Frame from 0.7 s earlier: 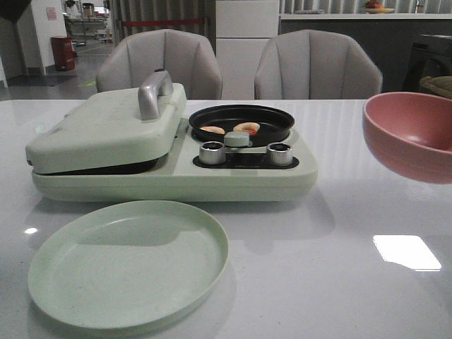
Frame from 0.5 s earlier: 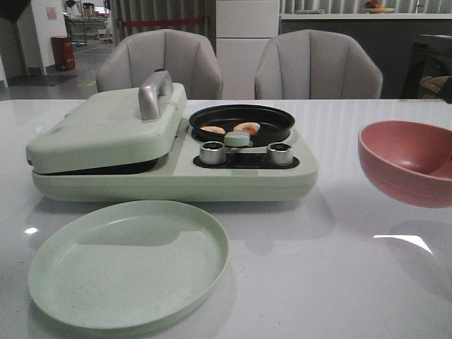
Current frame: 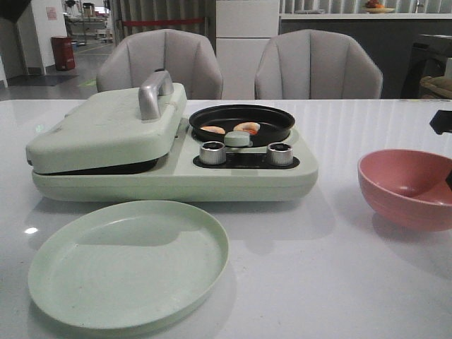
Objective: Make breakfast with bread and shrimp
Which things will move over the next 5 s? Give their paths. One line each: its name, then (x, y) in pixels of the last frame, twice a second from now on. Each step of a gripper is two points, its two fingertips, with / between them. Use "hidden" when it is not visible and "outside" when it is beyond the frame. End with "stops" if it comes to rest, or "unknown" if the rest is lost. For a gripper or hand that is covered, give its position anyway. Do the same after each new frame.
robot's right gripper: outside (446, 168)/outside (441, 63)/outside outside outside stops

